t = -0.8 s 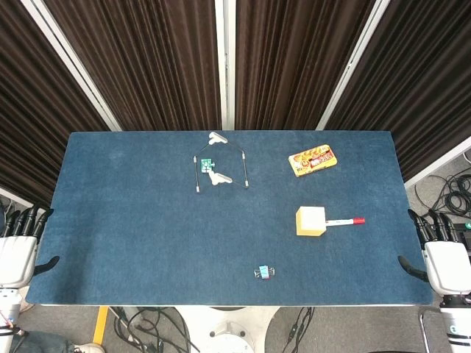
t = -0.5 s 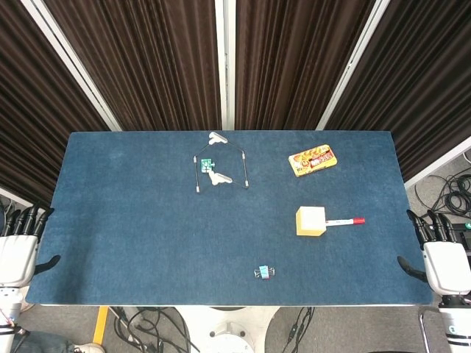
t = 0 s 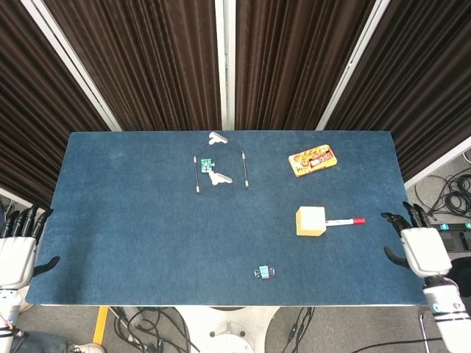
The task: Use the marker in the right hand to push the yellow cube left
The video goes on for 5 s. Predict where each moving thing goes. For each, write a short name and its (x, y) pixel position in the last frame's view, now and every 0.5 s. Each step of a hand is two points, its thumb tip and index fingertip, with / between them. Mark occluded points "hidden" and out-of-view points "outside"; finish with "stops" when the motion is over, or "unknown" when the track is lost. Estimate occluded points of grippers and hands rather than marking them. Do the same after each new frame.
yellow cube: (311, 221) (311, 221) (311, 221) (311, 221) (311, 221) (303, 220) (271, 219) (236, 217) (224, 217) (212, 218) (185, 223)
white marker with red cap: (344, 221) (344, 221) (344, 221) (344, 221) (346, 221) (339, 221) (307, 218) (271, 215) (260, 213) (248, 212) (221, 213)
left robot hand: (59, 257)/(52, 210) (56, 261)/(48, 213) (56, 261)/(48, 213) (57, 261)/(48, 213) (56, 261)/(48, 213) (56, 261)/(49, 213) (54, 262)/(46, 215) (50, 263)/(42, 216) (49, 265)/(40, 217) stops
right robot hand: (385, 248)/(381, 214) (356, 232)/(350, 210) (350, 229)/(345, 209) (346, 226)/(341, 208) (348, 225)/(343, 209) (342, 225)/(337, 208) (311, 222)/(304, 204) (275, 220)/(267, 202) (264, 217)/(256, 200) (252, 216)/(244, 198) (223, 217)/(215, 201)

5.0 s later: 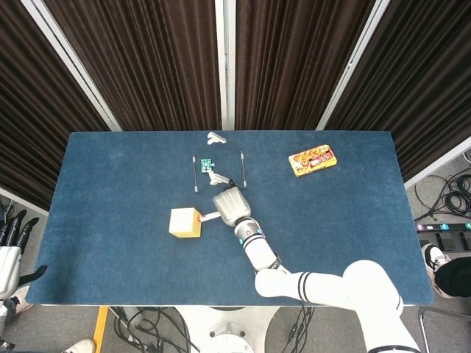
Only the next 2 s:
white marker with red cap: (221, 213) (233, 217) (246, 219) stops
right robot hand: (223, 217)/(215, 201) (236, 221)/(228, 204) (249, 221)/(240, 203) (311, 215)/(297, 180) (378, 251)/(380, 207)

